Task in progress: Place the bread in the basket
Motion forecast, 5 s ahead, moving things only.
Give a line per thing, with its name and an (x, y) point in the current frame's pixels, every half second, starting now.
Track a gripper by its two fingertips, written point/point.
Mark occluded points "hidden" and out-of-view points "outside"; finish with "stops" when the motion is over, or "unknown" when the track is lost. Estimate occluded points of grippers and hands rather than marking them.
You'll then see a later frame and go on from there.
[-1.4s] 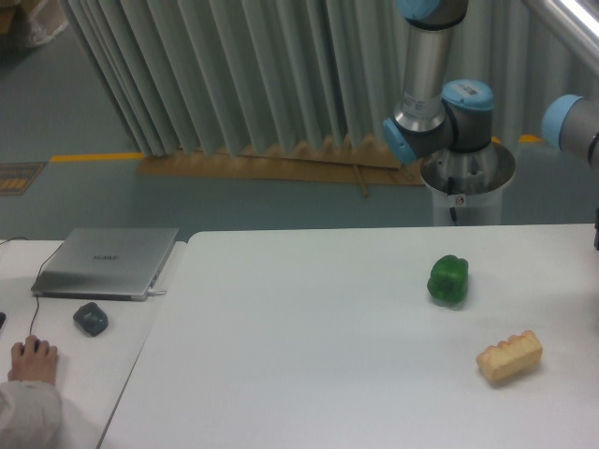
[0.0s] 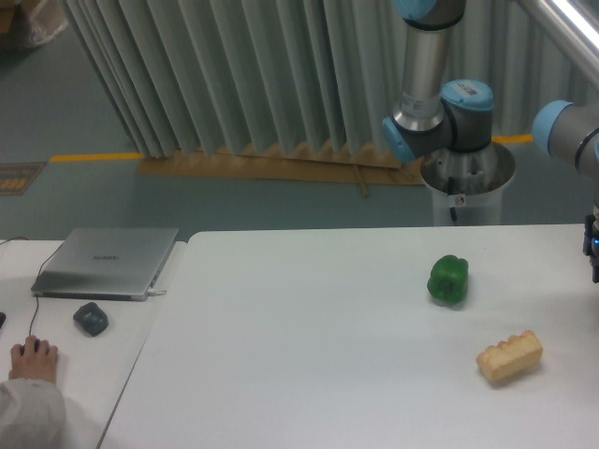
bread loaf: (509, 356) (509, 356) (509, 356) (509, 356) (509, 356) (509, 356) (509, 356) (509, 356) (509, 357) (512, 363) (539, 348)
gripper: outside outside/(587, 284) (593, 323)/(555, 290) (582, 337)/(546, 303) (571, 346)/(539, 310) (567, 356)/(534, 321) (537, 361)/(505, 324) (547, 365)/(515, 328) (553, 361)/(524, 332) (535, 360)/(520, 345) (546, 345)/(540, 340)

